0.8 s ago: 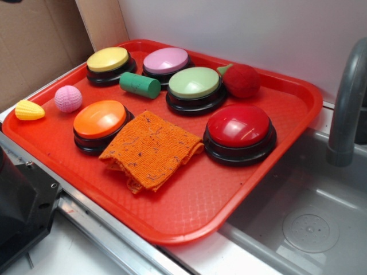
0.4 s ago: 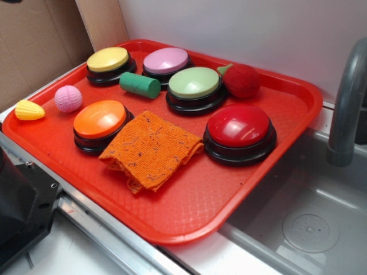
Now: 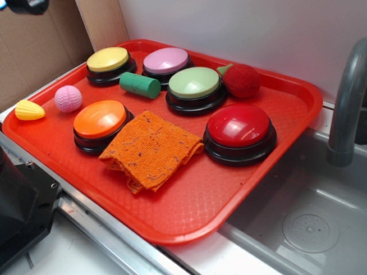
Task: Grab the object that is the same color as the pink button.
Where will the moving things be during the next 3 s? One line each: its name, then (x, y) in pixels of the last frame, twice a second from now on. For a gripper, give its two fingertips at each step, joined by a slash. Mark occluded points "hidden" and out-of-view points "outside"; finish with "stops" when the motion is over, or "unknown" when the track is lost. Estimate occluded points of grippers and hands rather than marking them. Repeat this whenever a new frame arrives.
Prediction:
pink dimpled ball: (68, 99) (68, 99) (68, 99) (69, 99) (70, 99) (76, 79) (91, 39)
robot's right gripper: (3, 9)/(37, 11) (18, 44)/(57, 45) (33, 78)/(74, 74) (44, 97)/(84, 93) (57, 105)/(93, 102) (65, 93)/(90, 92) (90, 45)/(114, 45)

